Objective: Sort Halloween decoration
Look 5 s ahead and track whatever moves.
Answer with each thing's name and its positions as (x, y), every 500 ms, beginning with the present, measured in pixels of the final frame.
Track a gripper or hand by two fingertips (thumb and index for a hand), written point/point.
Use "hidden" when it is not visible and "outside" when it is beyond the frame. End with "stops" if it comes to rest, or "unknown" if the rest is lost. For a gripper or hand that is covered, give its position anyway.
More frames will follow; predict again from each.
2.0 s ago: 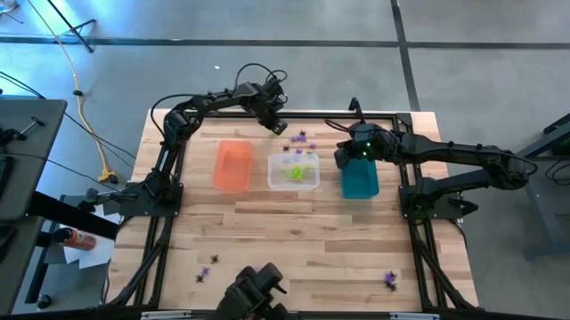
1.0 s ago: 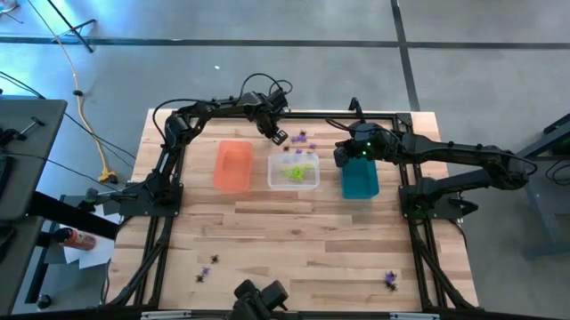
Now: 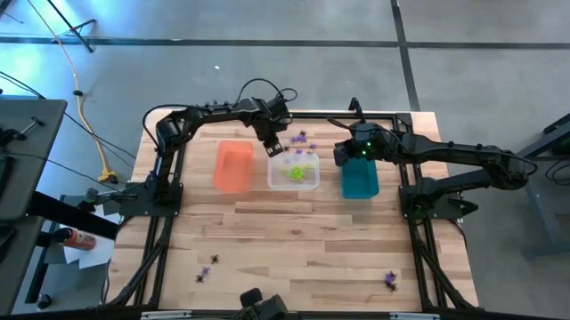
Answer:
robot's left gripper: (272, 144)/(273, 146) (277, 139)/(278, 147) (278, 142)/(276, 150) (277, 144)/(274, 152) (275, 142)/(275, 143) (277, 117)/(277, 117) (296, 152)/(296, 152) (297, 167)/(297, 167) (293, 163)/(293, 163) (296, 167)/(296, 167) (290, 158)/(292, 166)
robot's right gripper: (335, 145)/(335, 145) (334, 146)/(334, 146) (332, 148)/(332, 148) (331, 152)/(331, 152) (330, 151)/(330, 151) (330, 141)/(330, 141) (320, 143)/(320, 143) (319, 146)/(319, 146) (315, 154)/(315, 154) (316, 146)/(316, 146) (316, 146)/(316, 146)

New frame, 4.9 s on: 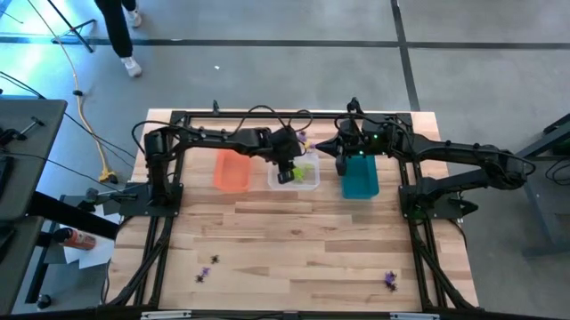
human hand: outside outside (51, 31)/(58, 39) (77, 1)/(71, 7) outside outside outside outside outside outside outside
robot's left gripper: (292, 160)/(294, 167) (287, 141)/(289, 149) (263, 142)/(265, 145) (259, 138)/(263, 146) (258, 135)/(263, 144) (254, 123)/(258, 133) (254, 118)/(259, 127) (257, 124)/(260, 133) (258, 131)/(260, 140) stops
robot's right gripper: (316, 146)/(316, 146) (323, 148)/(323, 148) (324, 152)/(324, 151) (323, 150)/(323, 150) (323, 143)/(323, 143) (323, 143)/(323, 143) (319, 193)/(319, 193) (364, 263)/(364, 263) (386, 292)/(393, 290) (388, 281)/(396, 279) (387, 279)/(395, 278)

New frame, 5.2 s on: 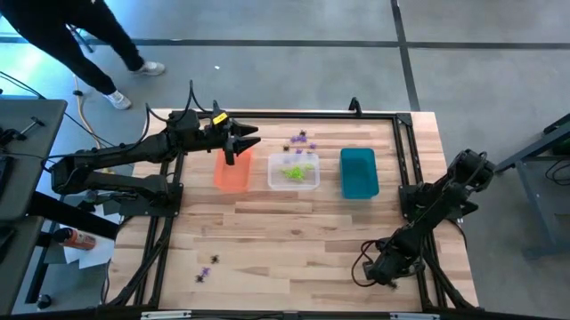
black toy spider: (392, 286) (391, 285) hidden hidden hidden hidden hidden hidden hidden (378, 282) (378, 282)
robot's right gripper: (389, 279)/(395, 278) (391, 278)/(391, 278) (390, 279)/(391, 279) (393, 284)/(393, 284) (395, 286)/(395, 286) (390, 288)/(393, 282) (395, 278)/(395, 277) (393, 279)/(393, 279) (386, 278)/(386, 278) (368, 266)/(368, 266) (367, 272)/(372, 268)

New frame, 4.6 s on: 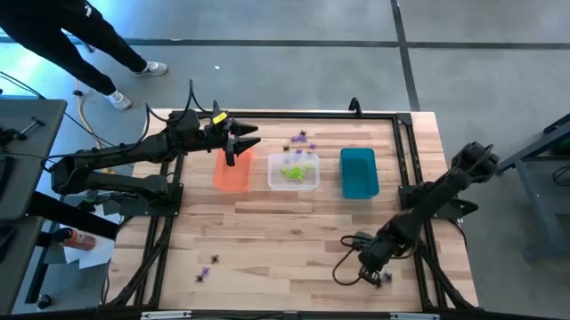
robot's right gripper: (368, 267)/(368, 267) (365, 273)/(372, 269) (362, 269)/(372, 265) (368, 265)/(369, 265) (349, 253)/(349, 253) (323, 207)/(323, 207) (316, 227)/(315, 222) (311, 246)/(305, 233) (306, 239)/(304, 230) (308, 223)/(308, 222) (352, 183)/(352, 183)

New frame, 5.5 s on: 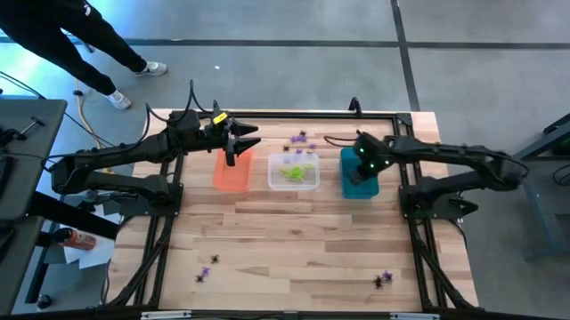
robot's left gripper: (258, 129)/(260, 139) (258, 129)/(260, 139) (258, 129)/(260, 139) (258, 129)/(260, 139) (258, 127)/(260, 136) (258, 134)/(260, 142) (257, 199)/(260, 210) (220, 256)/(219, 270) (209, 265)/(206, 279) (209, 263)/(208, 270) (203, 264)/(203, 264)
robot's right gripper: (356, 177)/(356, 177) (354, 171)/(355, 170) (347, 163)/(358, 160) (345, 182)/(352, 174) (326, 205)/(327, 196) (317, 193)/(320, 185) (330, 211)/(331, 202) (338, 224)/(337, 214) (335, 218)/(335, 207) (333, 211)/(334, 201) (333, 210)/(334, 200)

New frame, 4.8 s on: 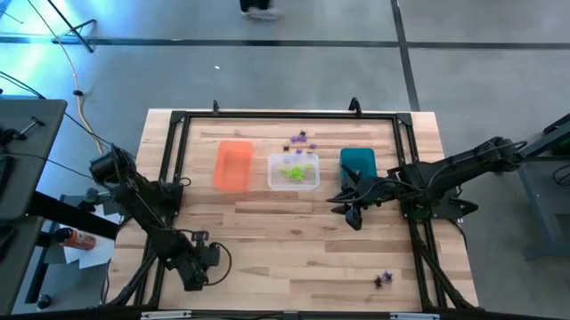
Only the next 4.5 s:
purple toy spider: hidden (195, 288) (195, 288) hidden hidden (199, 279) (208, 281) (208, 281) (208, 281) hidden
robot's left gripper: (206, 265)/(206, 266) (196, 268)/(196, 268) (191, 291)/(191, 294) (191, 281)/(191, 291) (192, 275)/(193, 278) (193, 282)/(193, 282) (200, 283)/(200, 283) (205, 274)/(203, 283) (208, 273)/(206, 285) (209, 271)/(209, 271)

